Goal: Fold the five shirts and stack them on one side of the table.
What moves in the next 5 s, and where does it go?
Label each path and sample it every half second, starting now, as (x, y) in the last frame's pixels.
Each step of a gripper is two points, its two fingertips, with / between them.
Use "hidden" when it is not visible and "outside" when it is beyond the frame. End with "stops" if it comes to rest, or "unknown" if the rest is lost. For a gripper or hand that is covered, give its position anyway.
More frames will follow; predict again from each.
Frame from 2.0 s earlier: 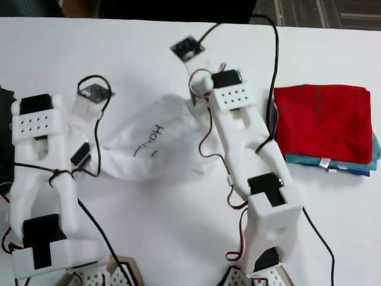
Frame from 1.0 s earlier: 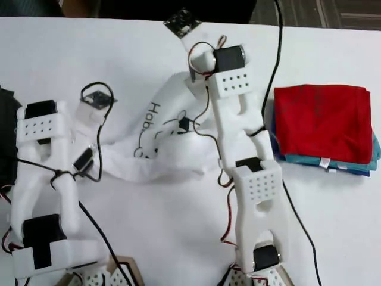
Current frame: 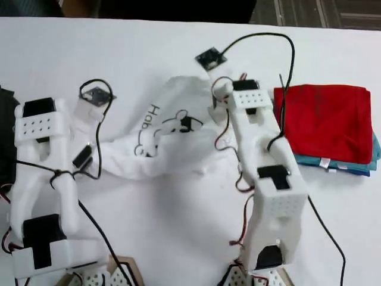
left gripper: (98, 157)/(95, 153) (98, 157)/(95, 153) (98, 157)/(95, 153) (98, 157)/(95, 153) (98, 157)/(95, 153) (98, 157)/(95, 153) (98, 157)/(95, 153) (98, 157)/(95, 153) (98, 157)/(95, 153) (98, 157)/(95, 153) (93, 147)/(90, 142)
right gripper: (215, 118)/(231, 107) (194, 118)/(211, 107) (190, 124)/(207, 114) (194, 132)/(210, 123) (197, 108)/(214, 99) (196, 118)/(208, 111) (196, 121)/(203, 117) (196, 121)/(201, 118) (196, 121)/(201, 118) (196, 121)/(201, 118) (201, 107)/(206, 104)

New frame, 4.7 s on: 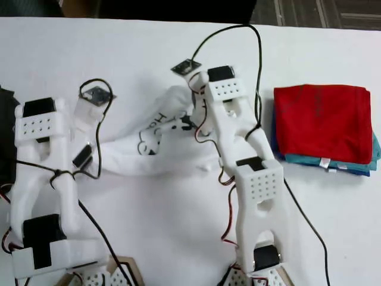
white printed T-shirt: (168, 136) (171, 128) (173, 117) (176, 110) (177, 127) (175, 134) (173, 138) (174, 139) (173, 139) (173, 139) (169, 135)
left gripper: (98, 157)/(95, 153) (91, 139)/(88, 135) (81, 119)/(78, 115) (78, 118)/(74, 113) (93, 148)/(89, 143) (96, 152)/(92, 147) (104, 162)/(85, 143) (126, 176)/(102, 154) (113, 173)/(98, 155) (106, 164)/(100, 158) (85, 144)/(81, 139)
right gripper: (196, 121)/(201, 118) (205, 97)/(210, 94) (215, 71)/(220, 68) (224, 60)/(231, 55) (227, 77)/(233, 72) (218, 85)/(225, 81) (216, 90)/(222, 86) (215, 92)/(222, 87) (214, 92)/(221, 88) (214, 92)/(221, 88) (216, 86)/(222, 82)

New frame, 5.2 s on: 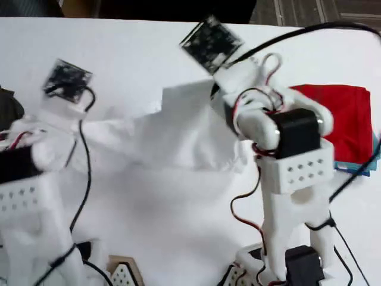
white printed T-shirt: (167, 132) (161, 89) (170, 164) (185, 203) (176, 167) (168, 140) (168, 143) (168, 146) (168, 150) (168, 159) (167, 164)
left gripper: (75, 134)/(71, 130) (13, 110)/(7, 108) (1, 169)/(0, 167) (1, 172)/(0, 170) (7, 130)/(2, 122) (45, 86)/(40, 79) (64, 90)/(59, 84) (82, 95)/(78, 90) (96, 102)/(93, 98) (104, 119)/(101, 115) (95, 154)/(92, 150)
right gripper: (217, 83)/(223, 79) (248, 14)/(258, 11) (316, 59)/(326, 55) (380, 174)/(380, 170) (304, 59)/(313, 56) (240, 24)/(251, 20) (238, 41)/(247, 38) (236, 58)/(243, 55) (235, 76)/(240, 73) (236, 96)/(241, 93) (235, 145)/(240, 142)

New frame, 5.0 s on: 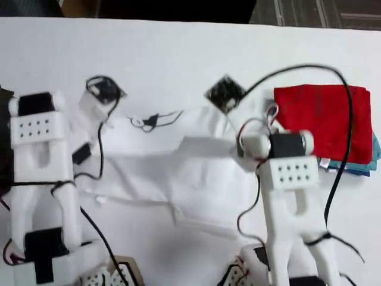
left gripper: (95, 154)/(92, 150) (105, 180)/(101, 176) (99, 182)/(95, 178) (99, 184)/(94, 178) (90, 164)/(79, 151) (97, 140)/(85, 126) (88, 133)/(80, 122) (65, 121)/(58, 111) (68, 138)/(60, 126) (83, 172)/(74, 160) (93, 187)/(84, 178)
right gripper: (235, 145)/(240, 142) (234, 181)/(239, 178) (235, 197)/(242, 193) (236, 204)/(245, 197) (236, 190)/(253, 178) (225, 149)/(244, 136) (220, 129)/(237, 118) (226, 119)/(243, 109) (217, 121)/(235, 108) (213, 151)/(231, 138) (214, 155)/(232, 142)

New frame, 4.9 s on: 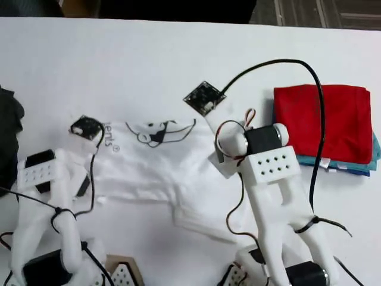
white printed T-shirt: (167, 169) (167, 169) (167, 169) (167, 169) (164, 168) (164, 169) (164, 169) (164, 169) (165, 168) (168, 167) (176, 166)
left gripper: (91, 186)/(83, 178) (99, 191)/(87, 178) (100, 188)/(89, 176) (92, 172)/(87, 167) (82, 161)/(78, 157) (82, 181)/(76, 174) (76, 160)/(60, 142) (97, 158)/(77, 140) (112, 165)/(89, 150) (119, 168)/(95, 153) (120, 168)/(96, 154)
right gripper: (214, 155)/(232, 142) (214, 155)/(232, 142) (214, 155)/(232, 142) (214, 155)/(232, 142) (214, 155)/(232, 142) (212, 161)/(230, 148) (205, 191)/(221, 178) (216, 199)/(233, 185) (217, 193)/(233, 181) (223, 184)/(239, 172) (238, 181)/(254, 170)

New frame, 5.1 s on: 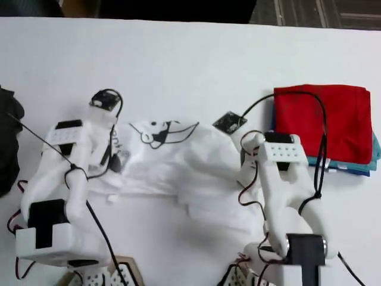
white printed T-shirt: (177, 166) (176, 166) (176, 166) (171, 162) (169, 159) (167, 157) (168, 158) (169, 161) stops
left gripper: (120, 168)/(96, 154) (107, 153)/(88, 134) (115, 150)/(101, 136) (99, 139)/(84, 125) (90, 126)/(75, 110) (89, 128)/(74, 111) (99, 171)/(85, 154) (103, 182)/(90, 167) stops
right gripper: (241, 181)/(257, 170) (213, 183)/(230, 170) (214, 151)/(230, 140) (213, 127)/(228, 116) (204, 112)/(220, 102) (197, 114)/(213, 102) (202, 164)/(218, 151) (206, 198)/(221, 186) (197, 204)/(211, 192) (192, 201)/(202, 192) (201, 193)/(206, 189)

